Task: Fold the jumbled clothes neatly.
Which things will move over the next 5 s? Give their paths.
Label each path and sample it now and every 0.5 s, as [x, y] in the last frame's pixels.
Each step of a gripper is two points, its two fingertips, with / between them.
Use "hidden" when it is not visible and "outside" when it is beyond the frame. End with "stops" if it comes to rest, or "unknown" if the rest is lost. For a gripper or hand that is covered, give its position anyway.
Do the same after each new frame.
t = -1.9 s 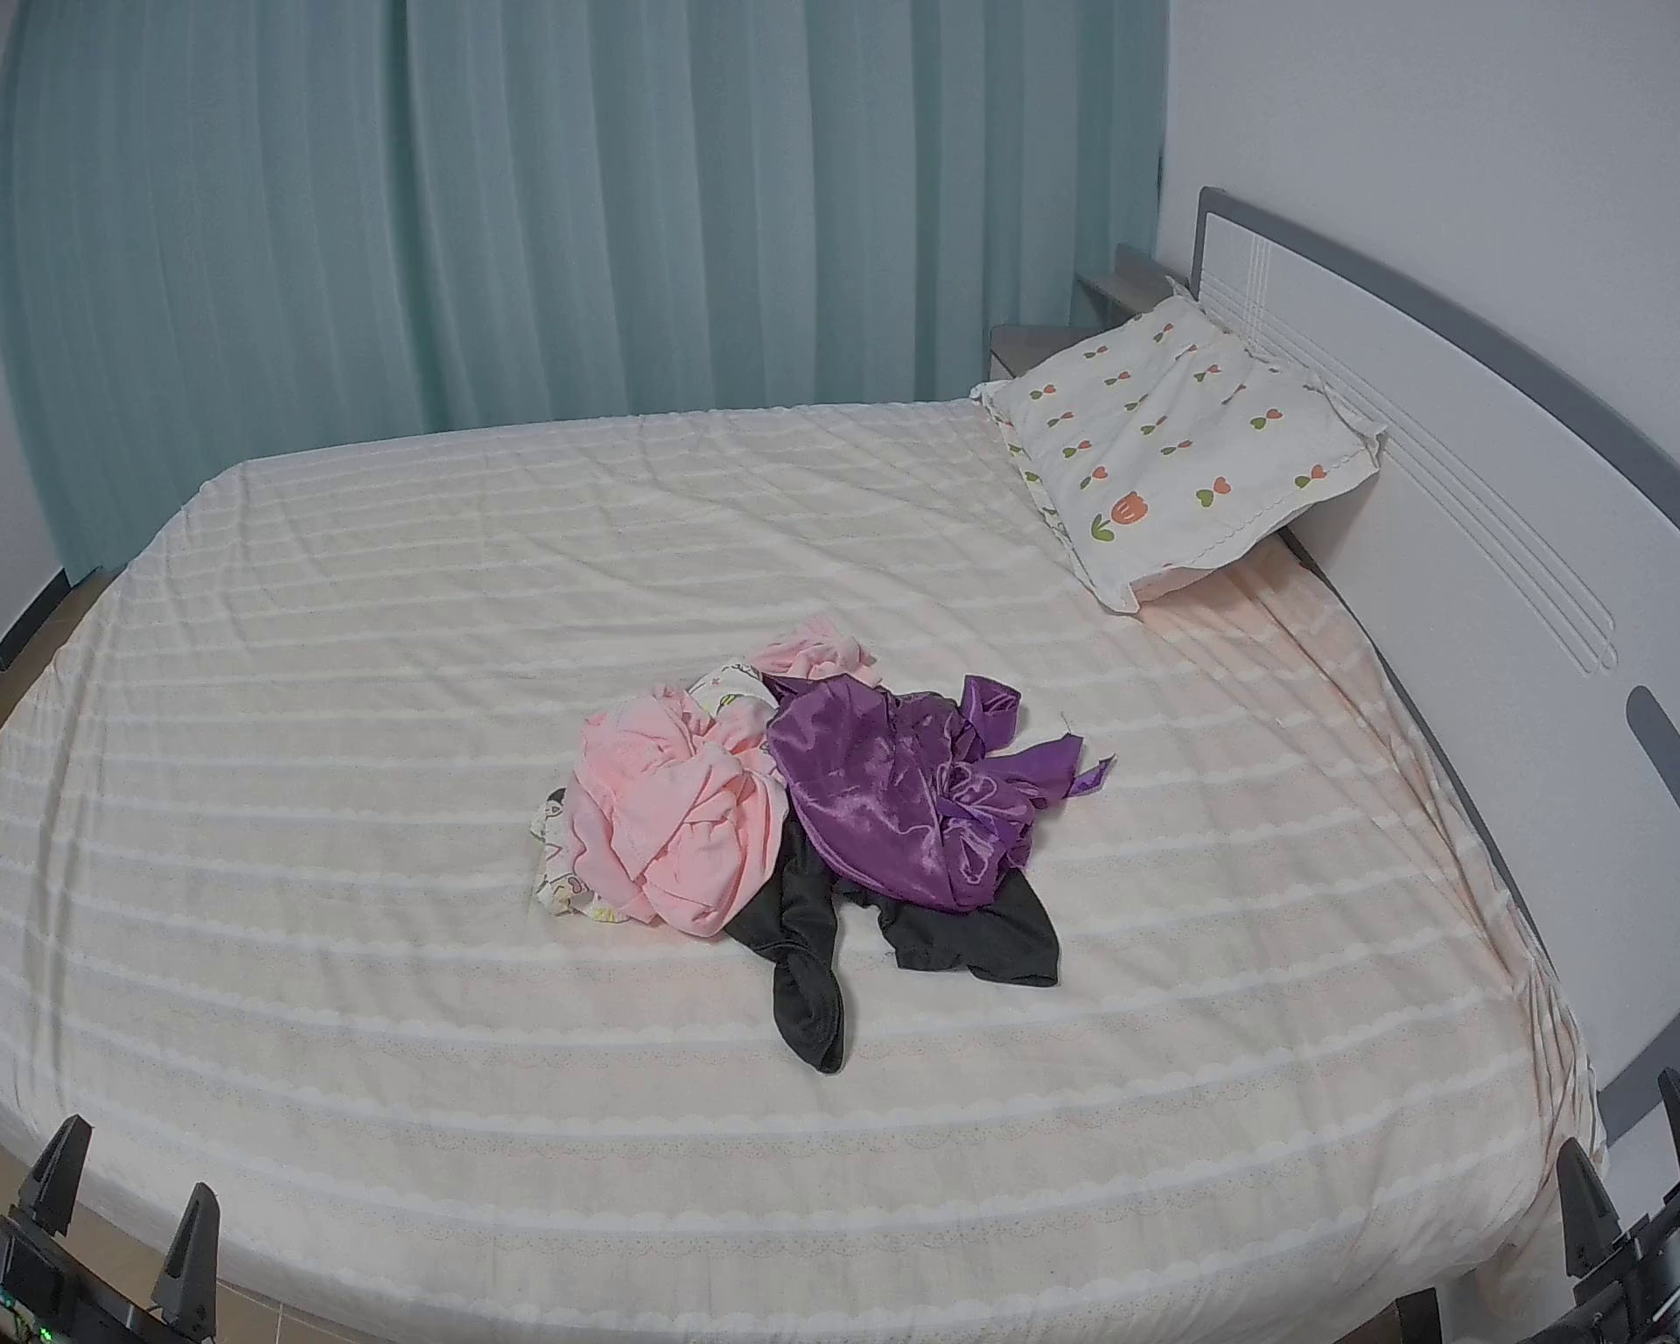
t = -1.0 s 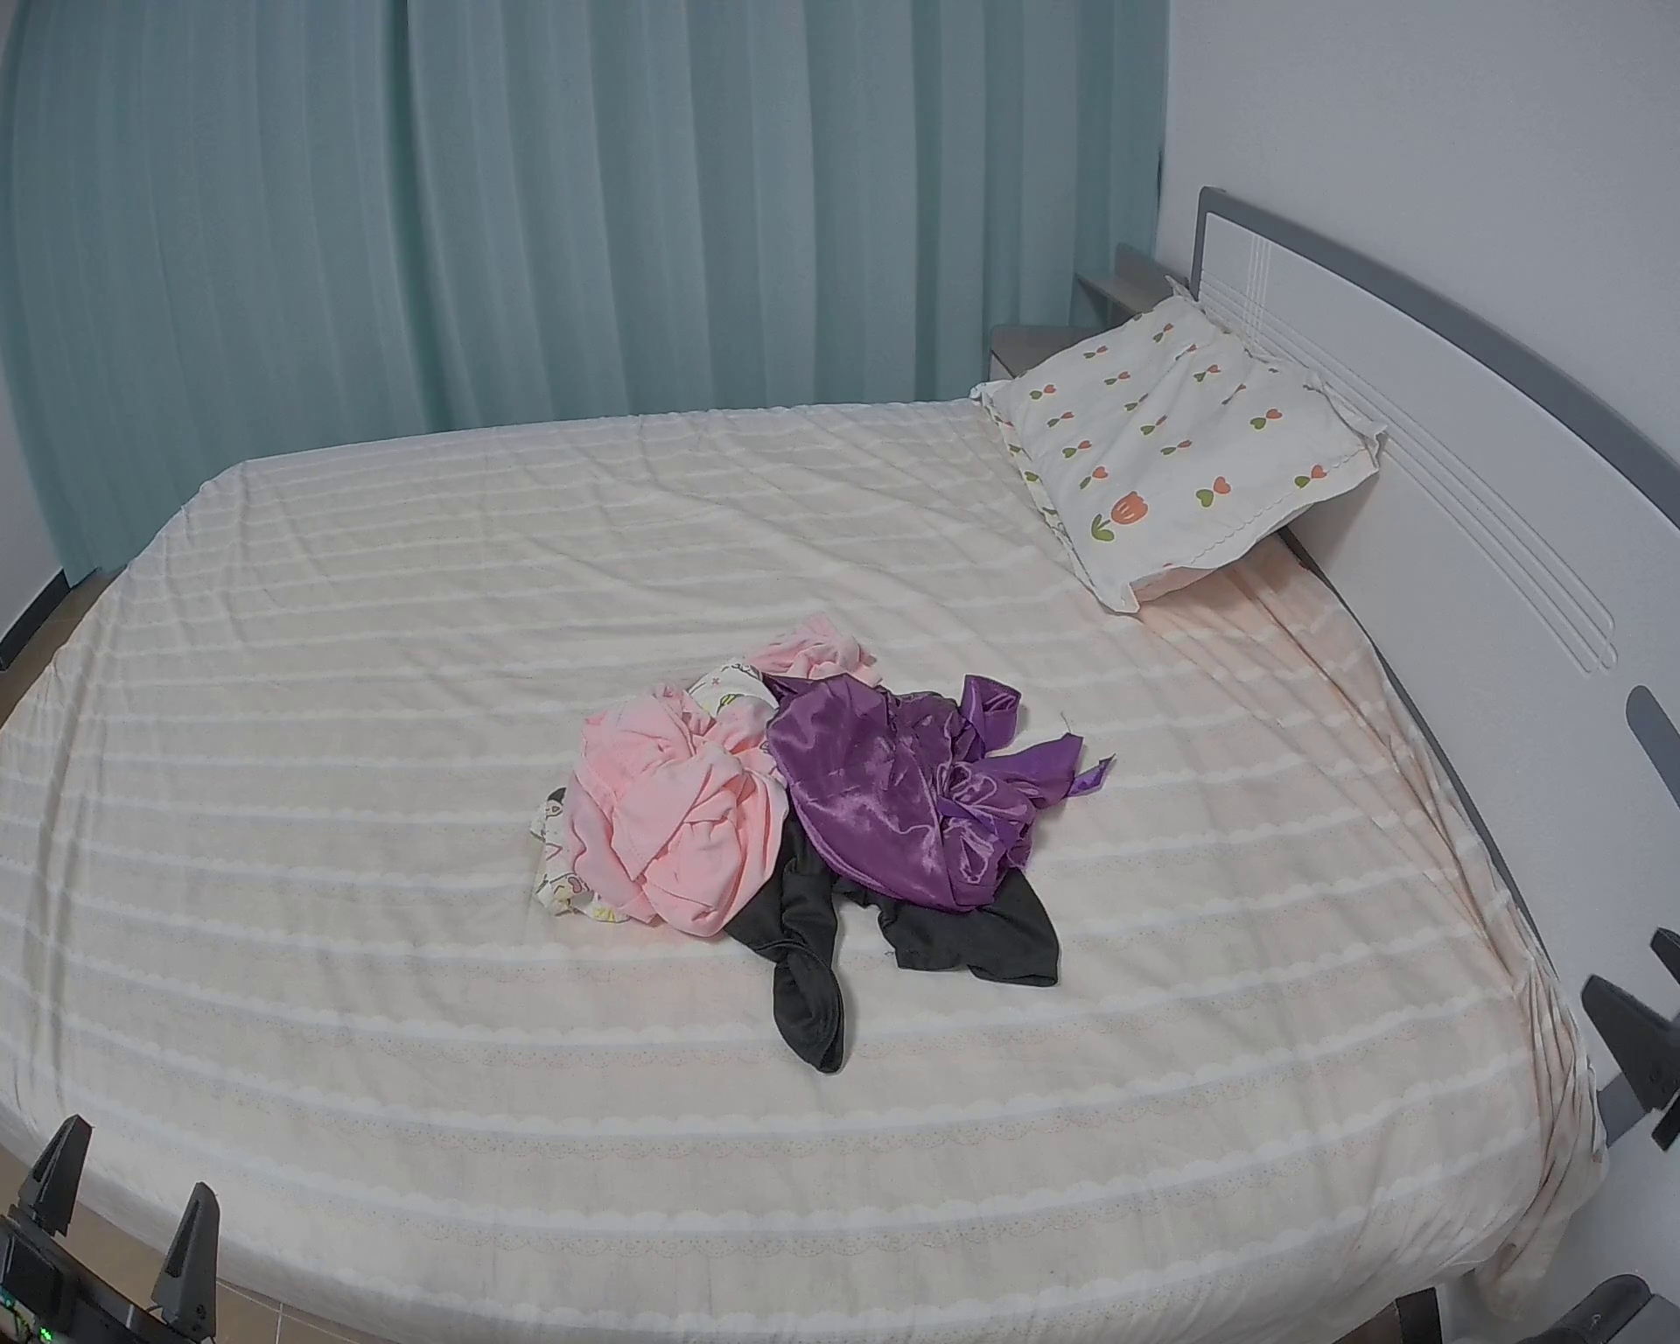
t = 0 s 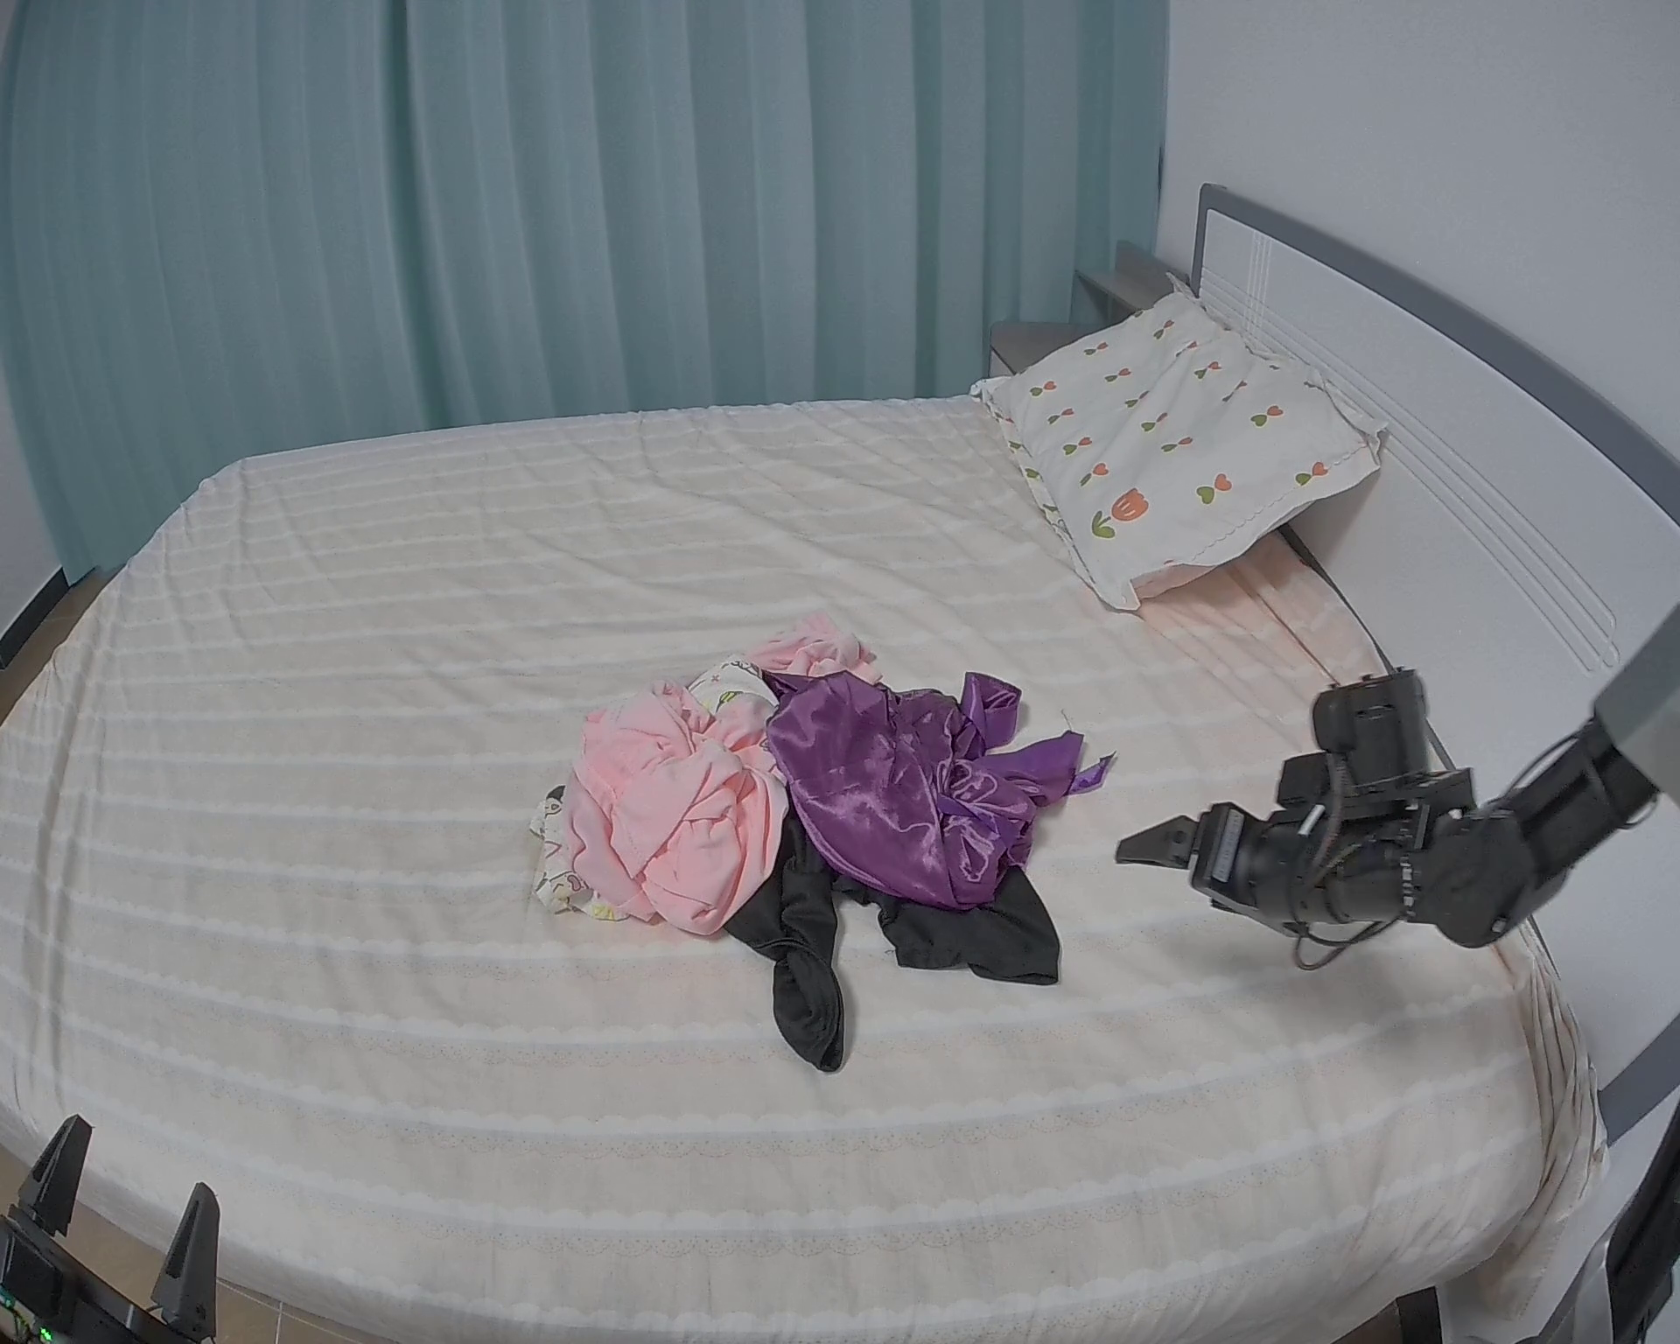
black T-shirt: [874, 898] [874, 898] [874, 898] [880, 906] [892, 910] [899, 911] [903, 913] [906, 914] [908, 914] [908, 914] [908, 889]
robot's left gripper: [84, 1122]/[202, 1186] [83, 1121]/[202, 1186] [83, 1121]/[202, 1186] [84, 1122]/[202, 1186] [84, 1117]/[208, 1191] [101, 1050]/[222, 1134] [310, 1018]/[436, 1079] [557, 1011]/[692, 1009] [747, 1003]/[869, 984] [784, 1014]/[846, 1005] [766, 907]/[776, 904]
robot's right gripper: [1124, 850]/[1217, 897] [996, 872]/[1090, 910] [963, 906]/[1055, 930] [1018, 976]/[1023, 977] [1060, 987]/[1064, 990] [1068, 984]/[1072, 988] [1079, 991]/[1082, 995] [1088, 995]/[1092, 998] [1094, 993]/[1097, 996] [1094, 988]/[1097, 992] [1093, 925]/[1096, 928]

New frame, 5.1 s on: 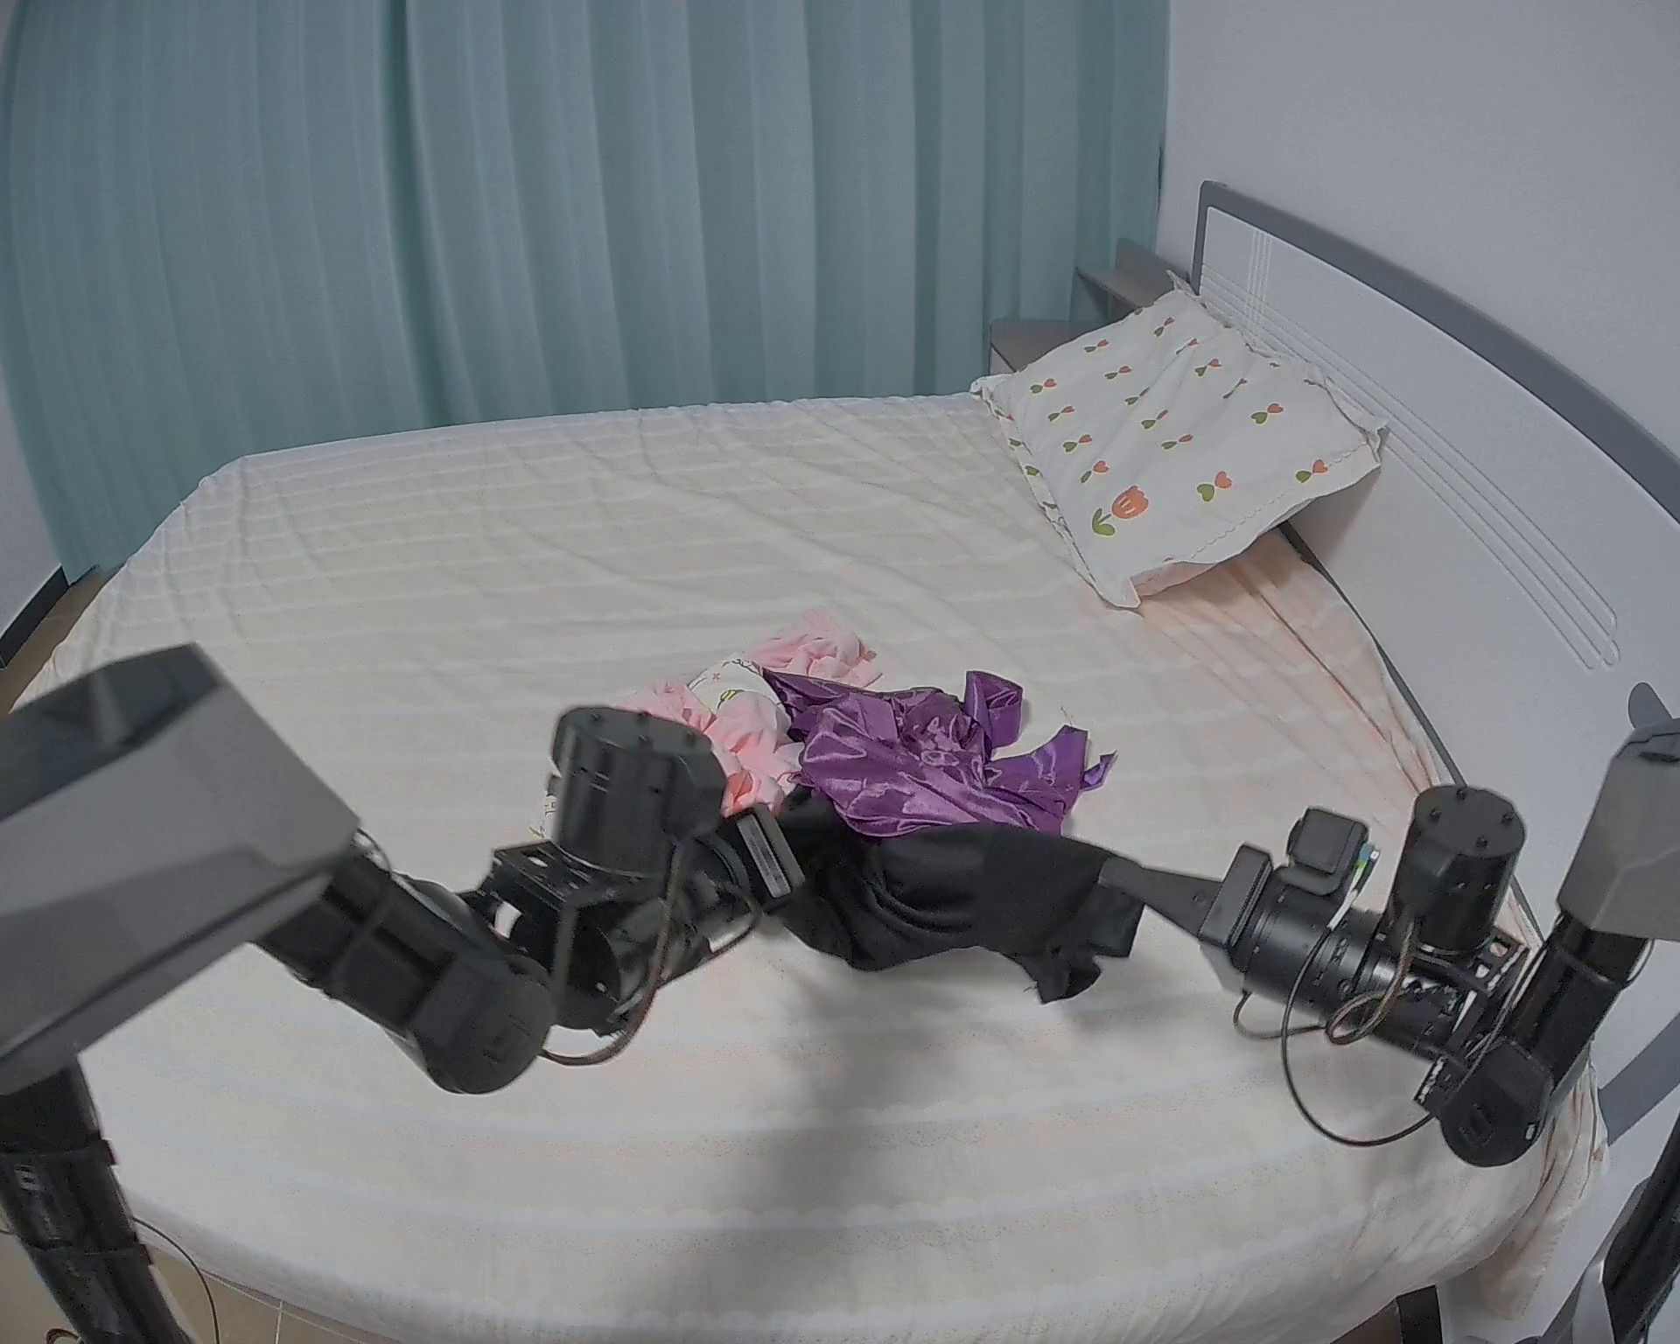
black T-shirt: [908, 885] [895, 904] [884, 923] [880, 941] [873, 937] [882, 955] [887, 961] [888, 974] [893, 986] stops
robot's left gripper: [746, 848]/[757, 843] [500, 618]/[509, 609] [483, 777]/[490, 768] [490, 860]/[496, 850] [477, 848]/[482, 838] [437, 845]/[442, 836] [420, 854]/[425, 845] [422, 864]/[428, 855] stops
robot's right gripper: [1109, 872]/[1111, 875] [1266, 529]/[1266, 535] [1233, 686]/[1233, 690] [1213, 752]/[1213, 757] [1215, 750]/[1215, 754] [1212, 741]/[1212, 745] [1207, 736]/[1207, 740] [1177, 744]/[1177, 748] [1185, 760]/[1185, 765] [1197, 760]/[1197, 764] [1182, 776]/[1183, 780]

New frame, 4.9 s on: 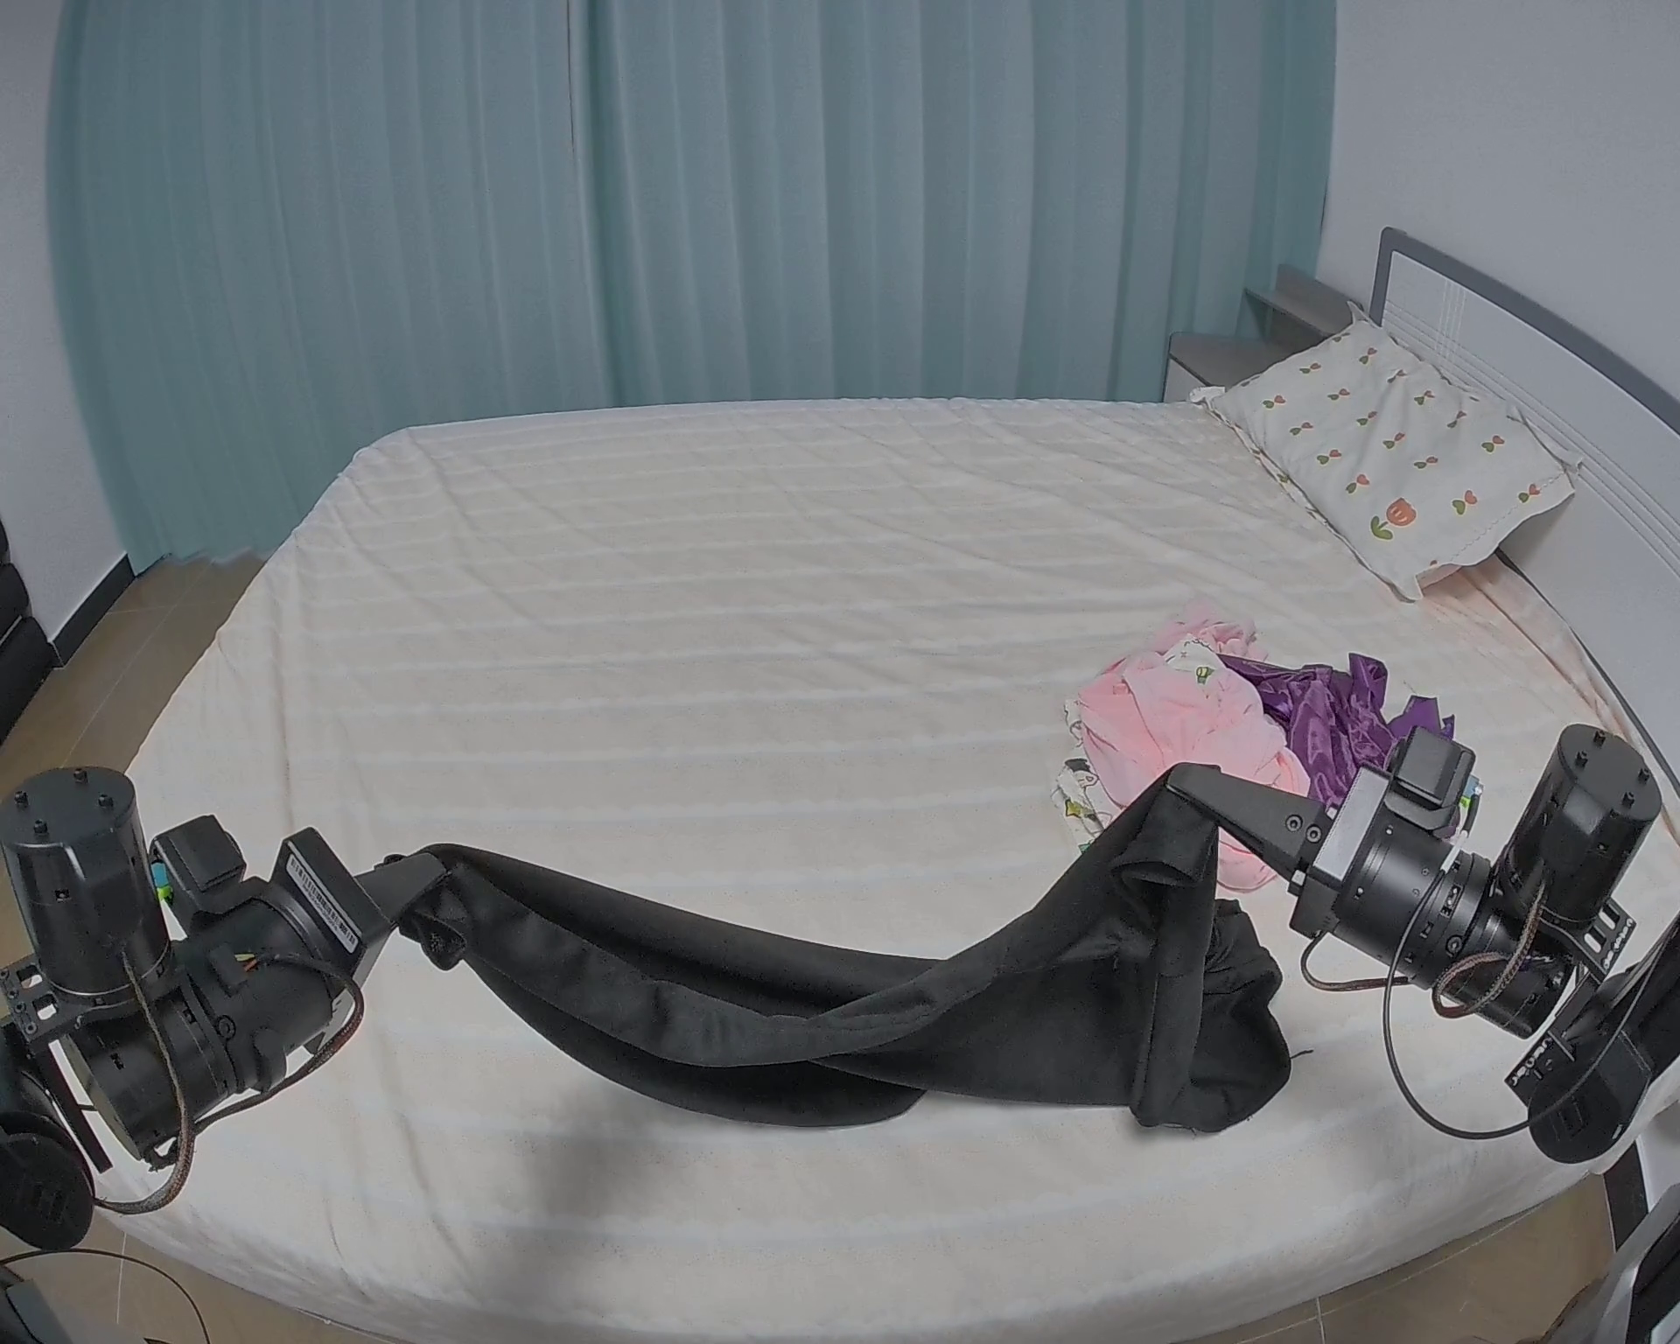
black T-shirt: [898, 1000] [856, 955] [803, 919] [793, 876] [798, 851] [823, 854] [848, 856] [853, 925] [852, 998] [842, 1076] [840, 1092]
robot's left gripper: [429, 877]/[435, 867] [409, 864]/[414, 855] [344, 801]/[348, 791] [266, 735]/[268, 723] [157, 640]/[157, 626] [258, 652]/[262, 639] [336, 707]/[342, 696] [400, 716]/[406, 706] [468, 778]/[474, 770] [485, 833]/[548, 735] [476, 851]/[539, 761]
robot's right gripper: [1182, 771]/[1183, 776] [1213, 781]/[1213, 785] [1307, 727]/[1307, 731] [1435, 572]/[1432, 579] [1546, 306]/[1542, 314] [1409, 200]/[1407, 210] [1214, 295]/[1216, 301] [1162, 360]/[1164, 365] [1110, 482]/[1113, 487] [1046, 584]/[1115, 654] [1072, 719]/[1153, 770]

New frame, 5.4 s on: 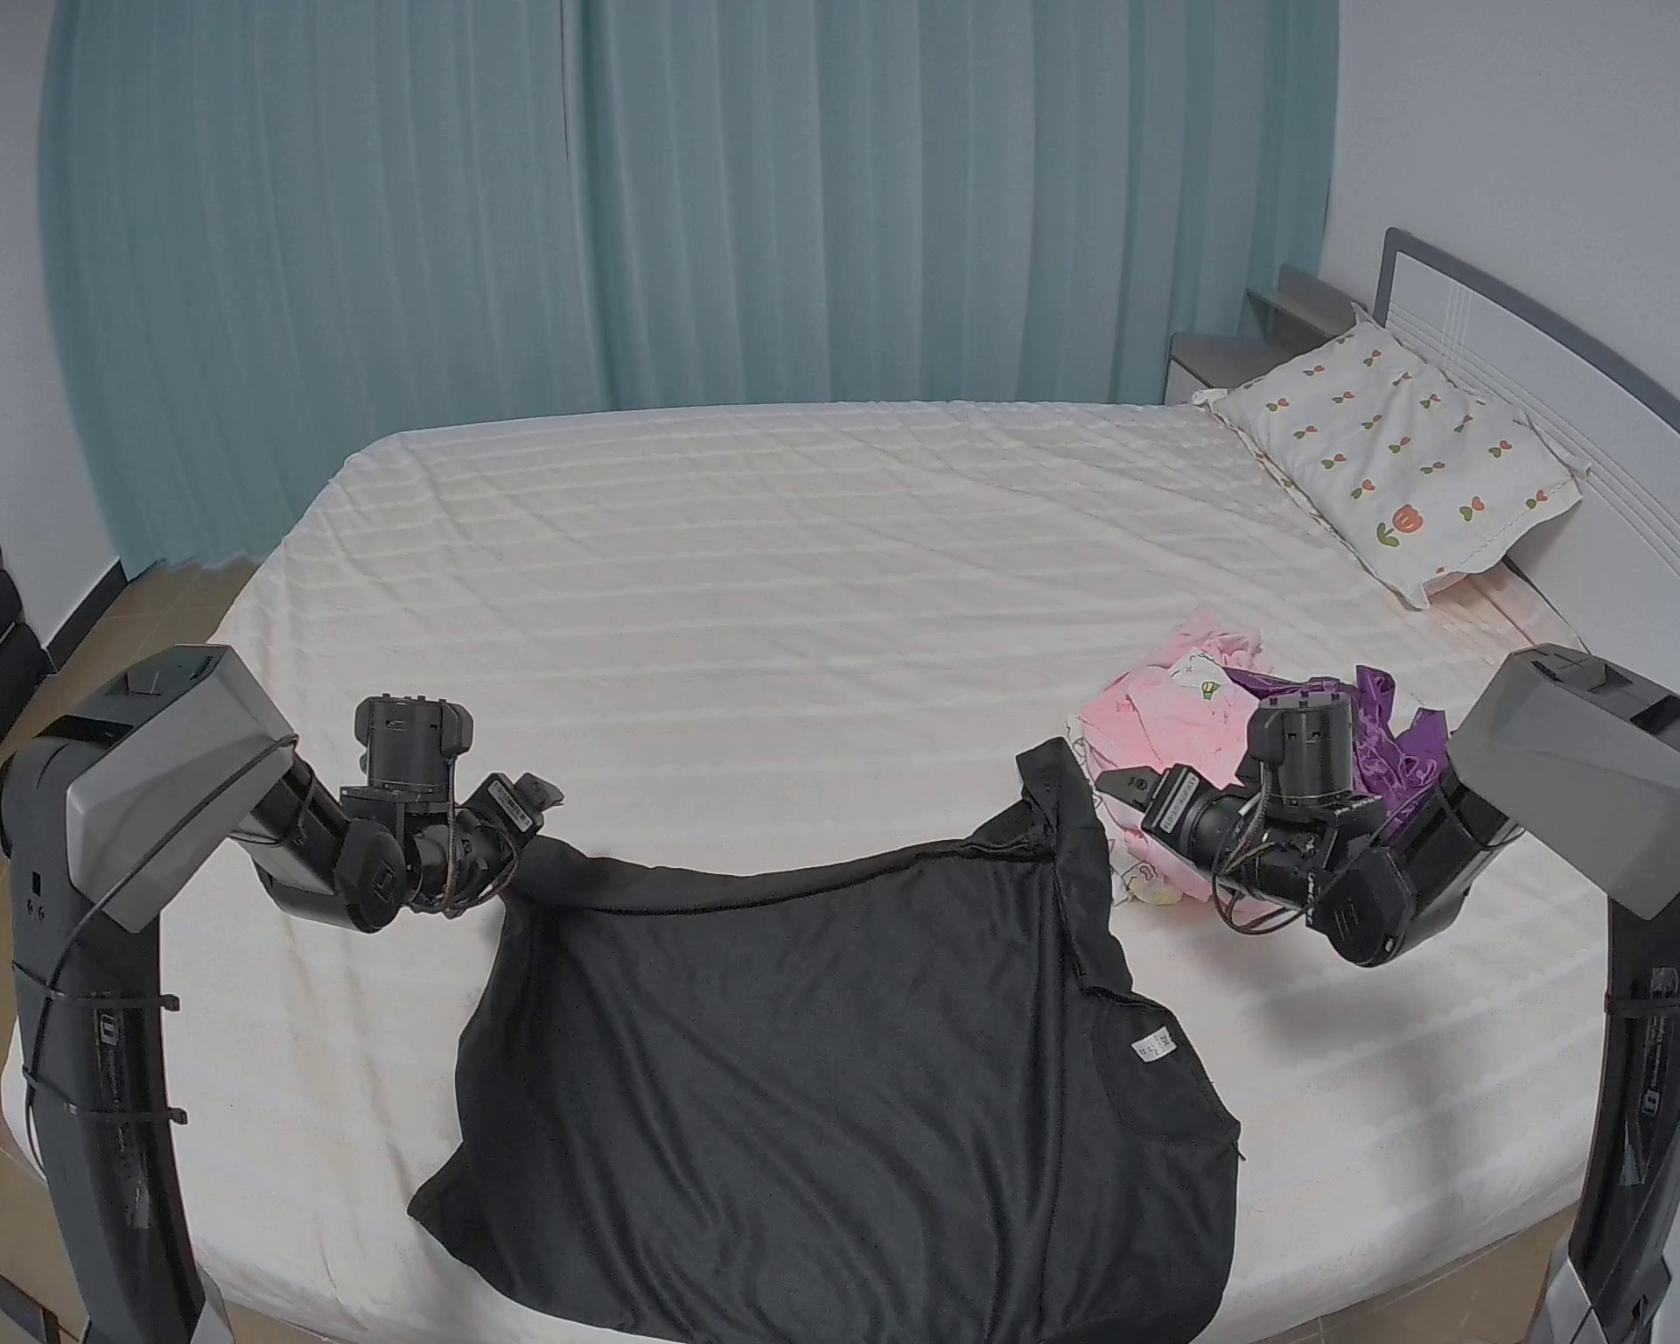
black T-shirt: [840, 1092] [840, 1092] [840, 1092] [840, 1092] [840, 1092] [840, 1090] [840, 1089] [841, 1057] [844, 1014] stops
robot's left gripper: [485, 875]/[556, 799] [523, 871]/[570, 832] [481, 822]/[485, 818] [503, 858]/[572, 784] [580, 921]/[666, 852] [519, 826]/[583, 748] [464, 848]/[516, 762] [451, 975]/[511, 886] [422, 1056]/[488, 977] [419, 1107]/[500, 1045] [443, 1111]/[450, 1108]
robot's right gripper: [1105, 780]/[1182, 840] [1142, 797]/[1206, 869] [1154, 796]/[1211, 872] [1160, 800]/[1213, 877] [1168, 813]/[1217, 891] [1169, 812]/[1217, 891] [1177, 817]/[1224, 896] [1185, 834]/[1232, 911] [1180, 851]/[1228, 928] stops

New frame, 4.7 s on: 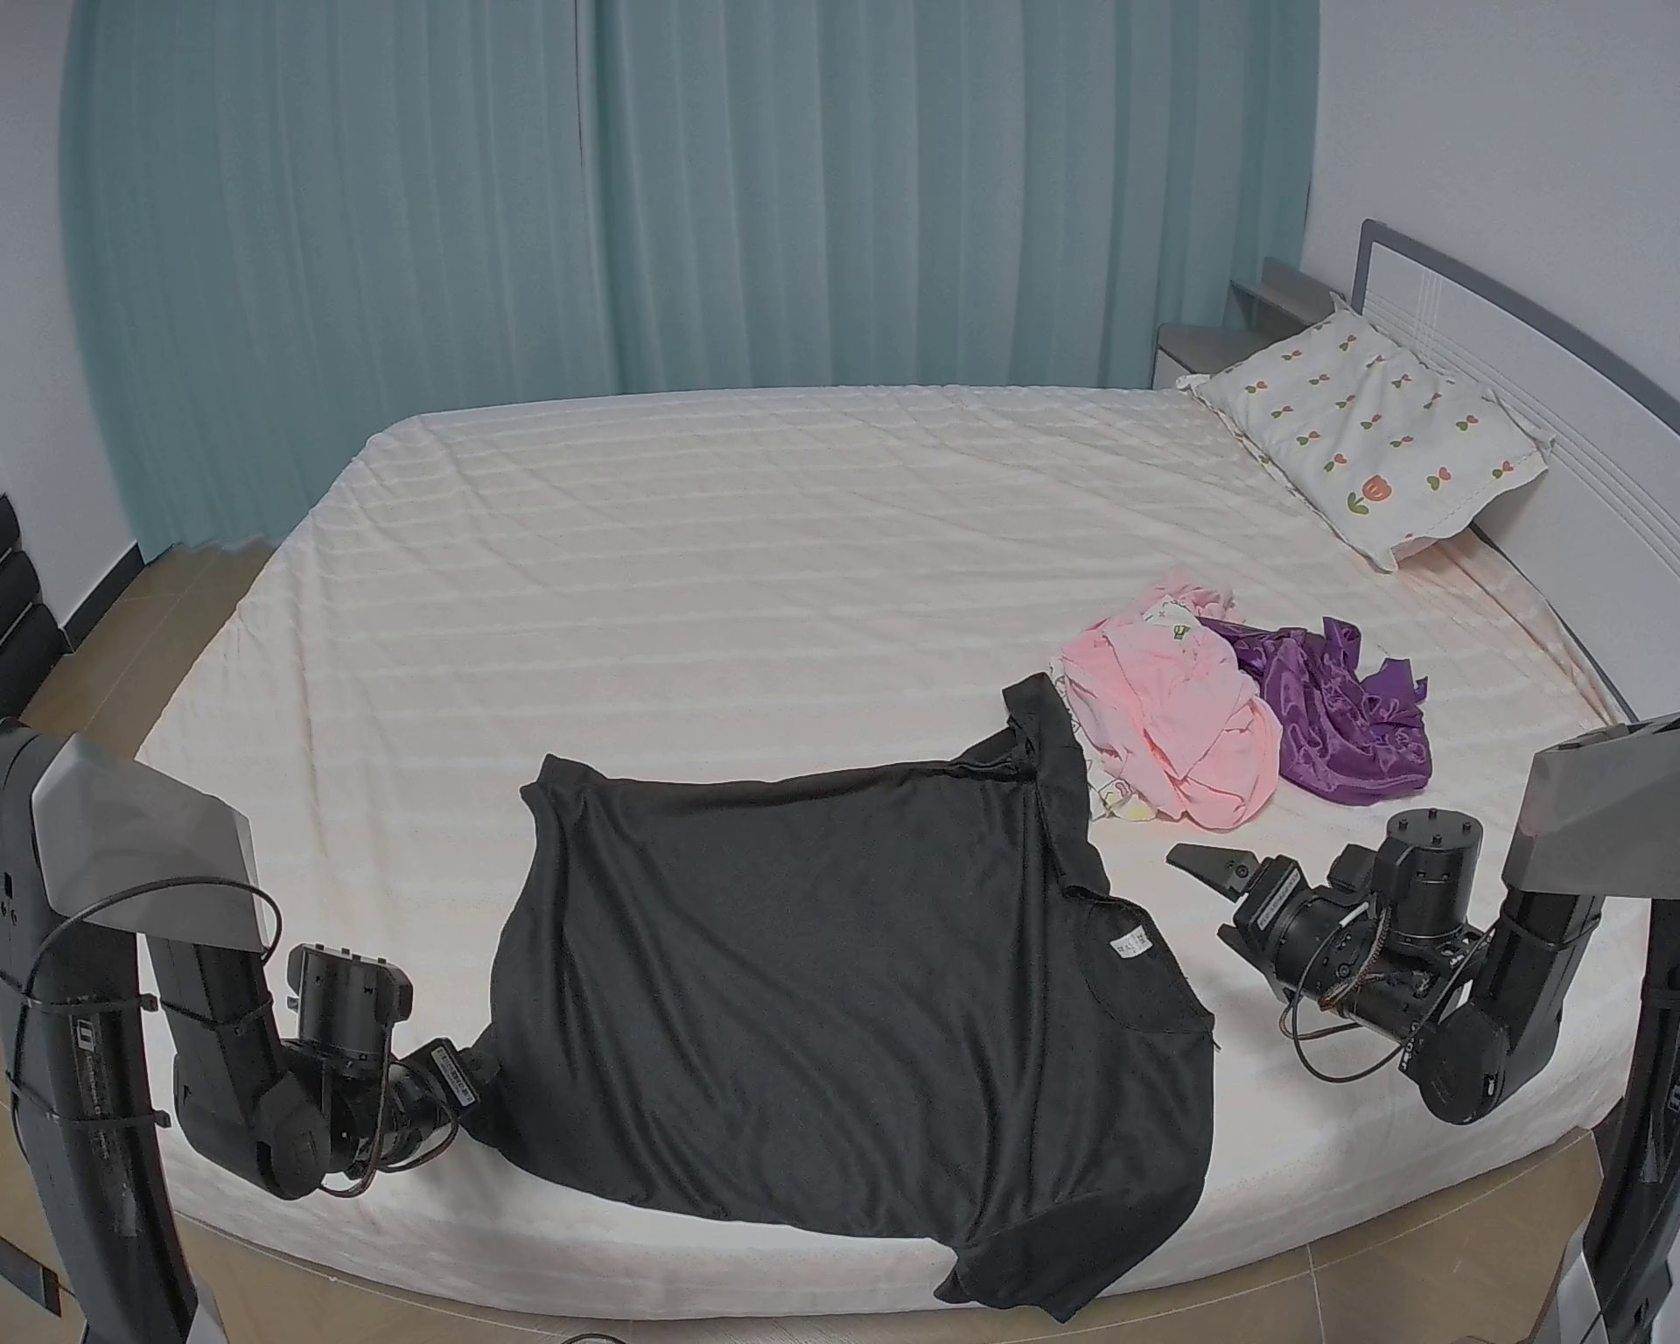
black T-shirt: [845, 1000] [837, 1003] [830, 1016] [830, 1016] [830, 1016] [819, 1016] [806, 1016] [797, 1059] [793, 1095] [793, 1113] [791, 1111]
robot's left gripper: [414, 1110]/[493, 1064] [434, 1144]/[439, 1142] [407, 1210]/[412, 1208] [365, 1171]/[462, 1131] [398, 1007]/[485, 946] [464, 981]/[543, 907] [474, 987]/[552, 910] [473, 976]/[546, 895] [458, 949]/[526, 867] [447, 901]/[522, 840] [478, 889]/[508, 869]
robot's right gripper: [1176, 851]/[1223, 927] [1176, 851]/[1223, 927] [1176, 861]/[1224, 936] [1175, 867]/[1223, 940] [1174, 869]/[1223, 943] [1172, 871]/[1221, 945] [1171, 873]/[1220, 946] [1165, 877]/[1215, 949] [1162, 882]/[1213, 953] stops

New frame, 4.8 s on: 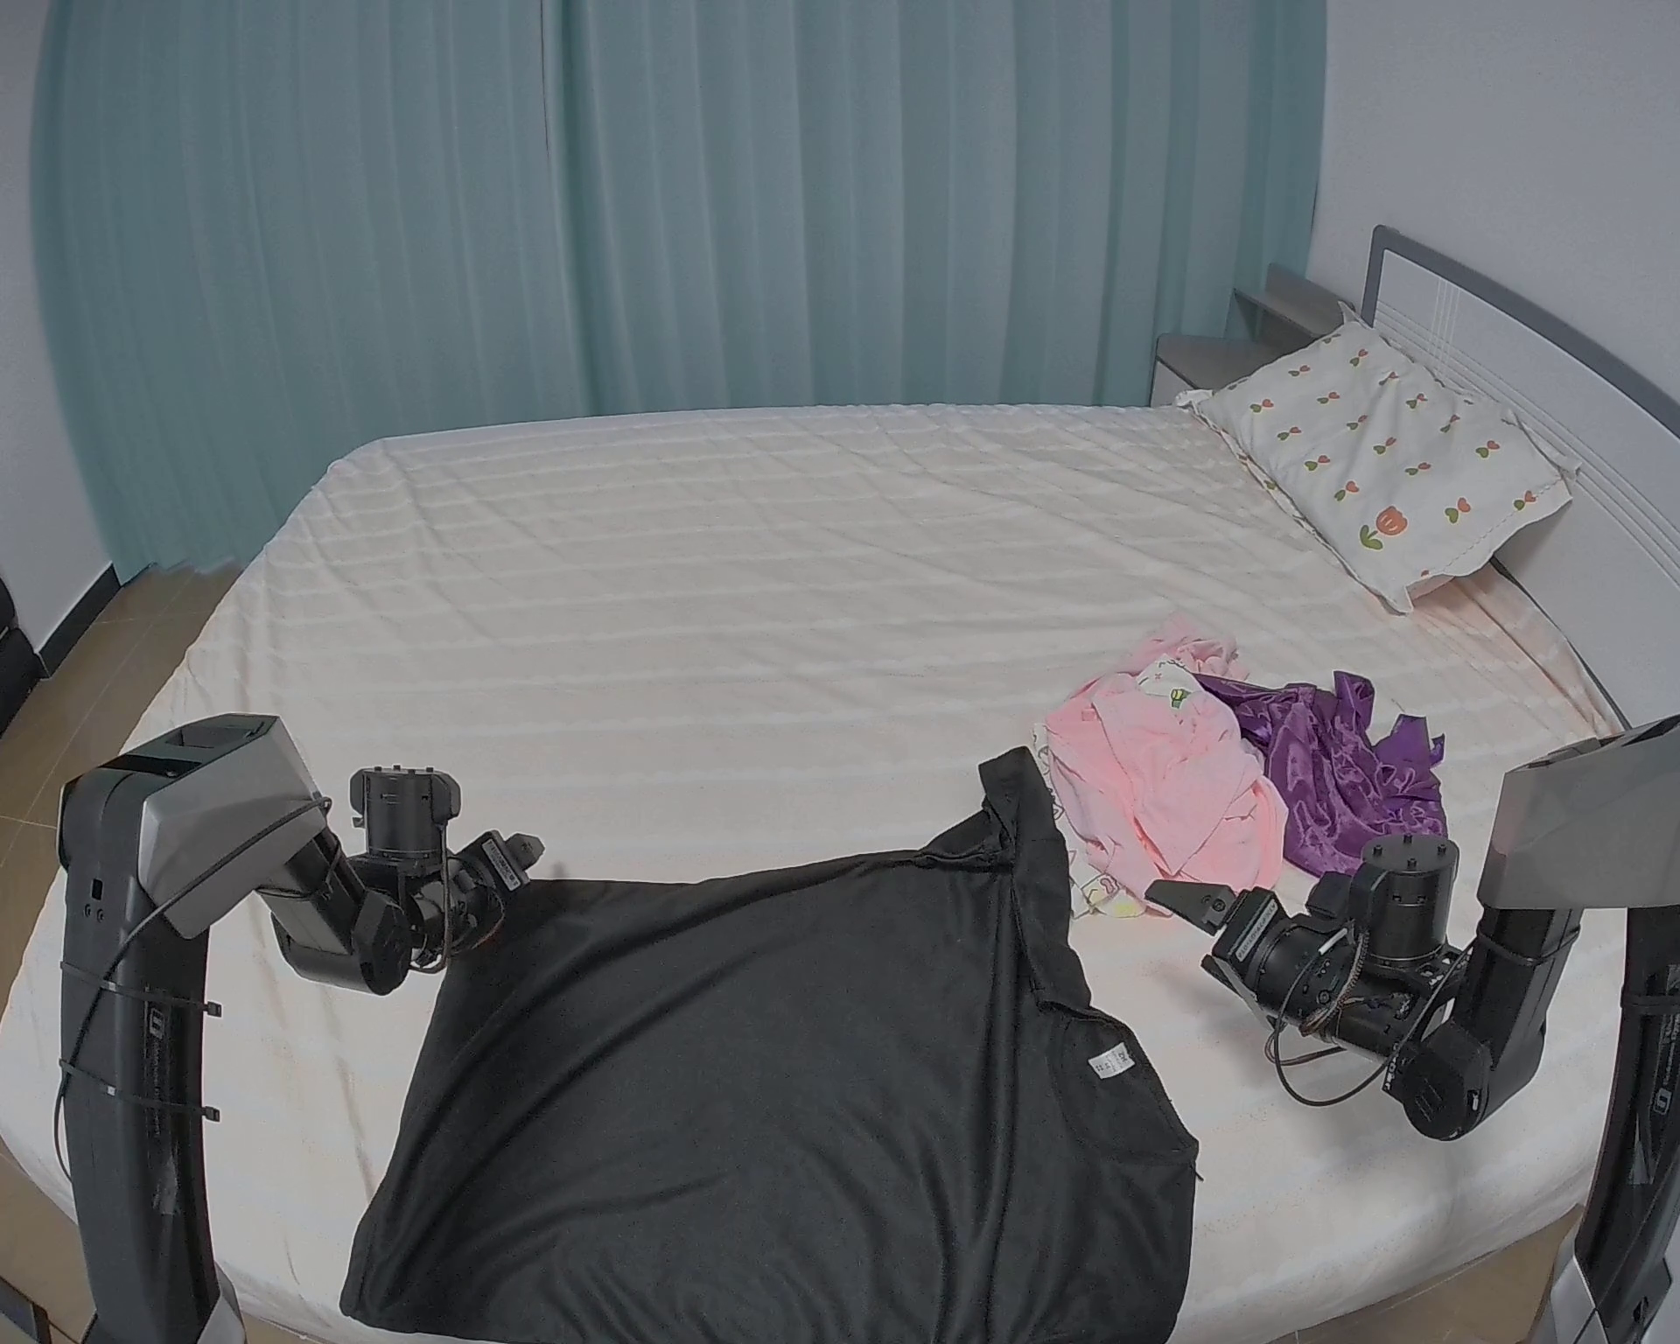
black T-shirt: [793, 1113] [788, 1108] [767, 1108] [751, 1108] [751, 1110] [751, 1110] [759, 1106] [763, 1105] [764, 1111] stops
robot's left gripper: [460, 901]/[534, 848] [468, 875]/[472, 872] [415, 843]/[418, 840] [381, 824]/[398, 808] [348, 879]/[405, 804] [349, 910]/[396, 822] [354, 929]/[399, 839] [354, 936]/[399, 846] [363, 941]/[409, 849] [373, 947]/[419, 853] [374, 954]/[420, 860]
robot's right gripper: [1155, 887]/[1207, 958] [1154, 887]/[1206, 957] [1129, 862]/[1186, 930] [1003, 873]/[1082, 927] [921, 892]/[1008, 941] [858, 900]/[948, 944] [960, 828]/[1048, 872] [988, 797]/[1072, 846] [956, 806]/[1041, 855] [905, 800]/[996, 848] [861, 845]/[953, 888]

